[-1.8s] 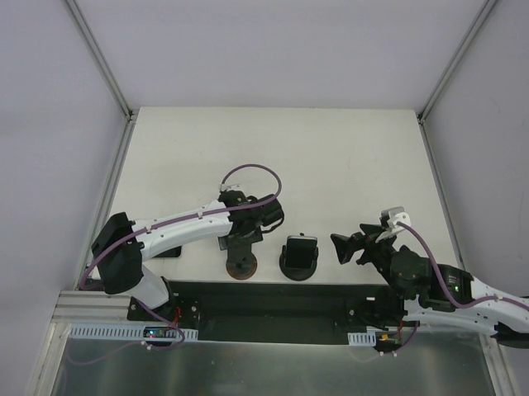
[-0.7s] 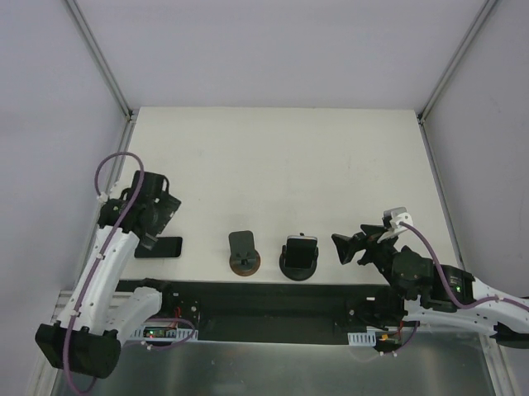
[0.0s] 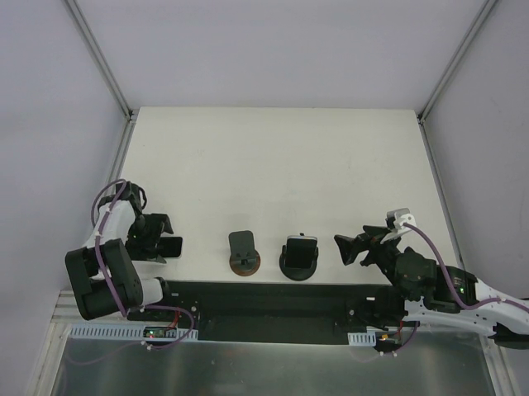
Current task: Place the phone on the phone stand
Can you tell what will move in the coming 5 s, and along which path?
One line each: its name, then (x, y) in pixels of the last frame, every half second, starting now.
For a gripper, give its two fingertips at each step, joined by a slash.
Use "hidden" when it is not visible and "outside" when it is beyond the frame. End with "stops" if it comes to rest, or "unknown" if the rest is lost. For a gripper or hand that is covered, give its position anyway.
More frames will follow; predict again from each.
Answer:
black smartphone: (159, 247) (159, 247) (159, 247) (160, 237) (166, 198) (205, 165) (220, 170) (236, 175) (244, 180) (259, 192) (294, 177)
robot's left gripper: (165, 261)/(172, 233) (170, 259)/(174, 234) (172, 261)/(174, 237) (172, 258)/(173, 240) (166, 221)/(175, 202) (221, 182)/(240, 190) (232, 178)/(249, 193) (231, 179)/(247, 196) (232, 185)/(247, 202) (227, 188)/(252, 206) (258, 176)/(269, 176)
robot's right gripper: (337, 235)/(364, 226) (337, 235)/(364, 226) (336, 235)/(364, 226) (335, 235)/(362, 227) (331, 236)/(359, 228) (328, 231)/(358, 222) (299, 177)/(323, 168) (259, 156)/(274, 153) (245, 171)/(254, 169) (259, 183)/(260, 183) (303, 172)/(304, 171)

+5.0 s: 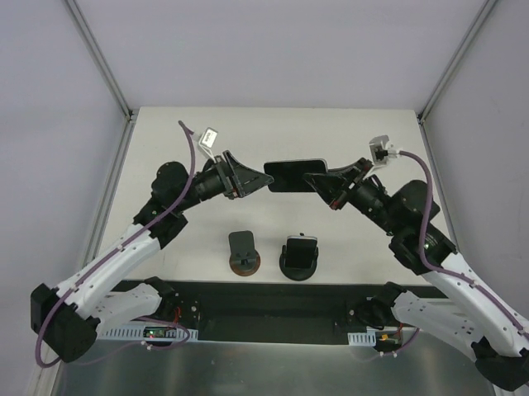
black smartphone: (296, 176) (301, 175) (303, 175) (301, 174) (293, 176) (247, 190) (226, 226) (234, 232) (239, 240) (241, 244) (243, 245)
robot's left gripper: (264, 178)/(272, 177) (280, 177)/(279, 179) (280, 178)/(279, 180) (279, 175)/(276, 178) (278, 178)/(278, 178) (229, 192)/(229, 193) (220, 223)/(220, 225) (233, 226)/(233, 227) (239, 232)/(239, 234) (242, 236)/(242, 237) (244, 235)/(244, 237)
robot's right gripper: (306, 172)/(306, 171) (313, 171)/(313, 170) (315, 172)/(316, 172) (313, 171)/(313, 171) (308, 180)/(312, 172) (340, 198)/(361, 184) (342, 205)/(366, 192) stops

